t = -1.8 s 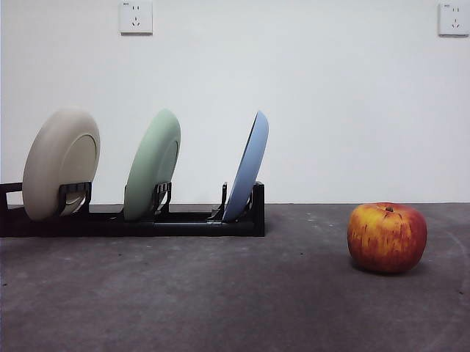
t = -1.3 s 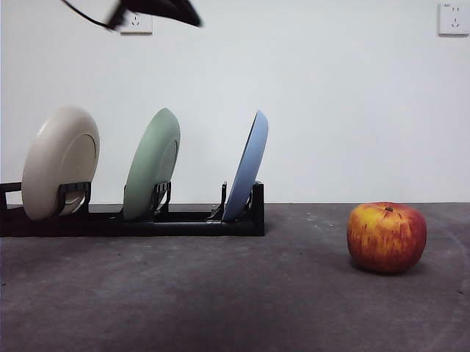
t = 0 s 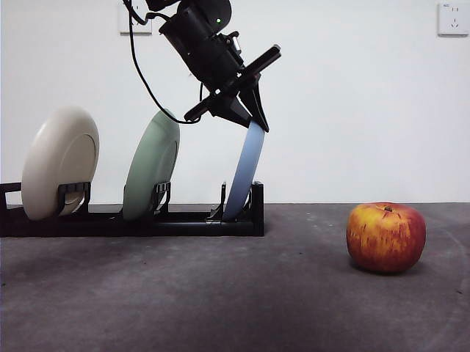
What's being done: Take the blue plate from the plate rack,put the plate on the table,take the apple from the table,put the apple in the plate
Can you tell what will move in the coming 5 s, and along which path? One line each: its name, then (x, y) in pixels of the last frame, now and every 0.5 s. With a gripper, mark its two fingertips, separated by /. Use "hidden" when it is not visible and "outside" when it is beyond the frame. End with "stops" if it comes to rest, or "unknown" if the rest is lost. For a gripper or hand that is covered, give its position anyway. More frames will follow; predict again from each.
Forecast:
blue plate: (245, 168) (254, 104) (273, 30) hidden (201, 6) (175, 108) (191, 192) (205, 249) (205, 267) stops
left gripper: (253, 129)/(268, 132) (254, 55)/(269, 58) outside outside outside (198, 87)/(206, 97) (211, 181)/(217, 193) (216, 250)/(228, 273) (182, 156)/(205, 166) outside outside
right gripper: outside outside outside outside outside outside outside outside (385, 135)/(449, 154) (342, 186)/(426, 202) (337, 241)/(424, 253)

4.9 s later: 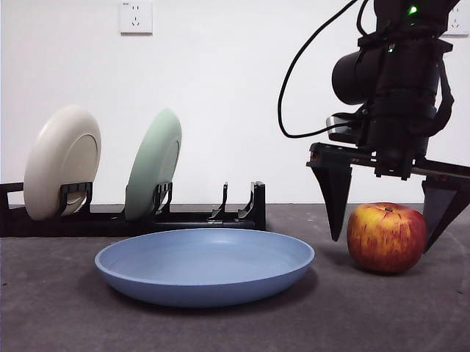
red-yellow apple: (386, 238) (388, 235) (294, 176) (222, 212) (206, 237) stops
right gripper: (335, 241)/(424, 253) (349, 243)/(424, 251) (258, 180)/(325, 193) (183, 221)/(255, 229) (166, 250)/(242, 252) (206, 160)/(272, 160) (253, 53)/(307, 51) outside outside outside outside

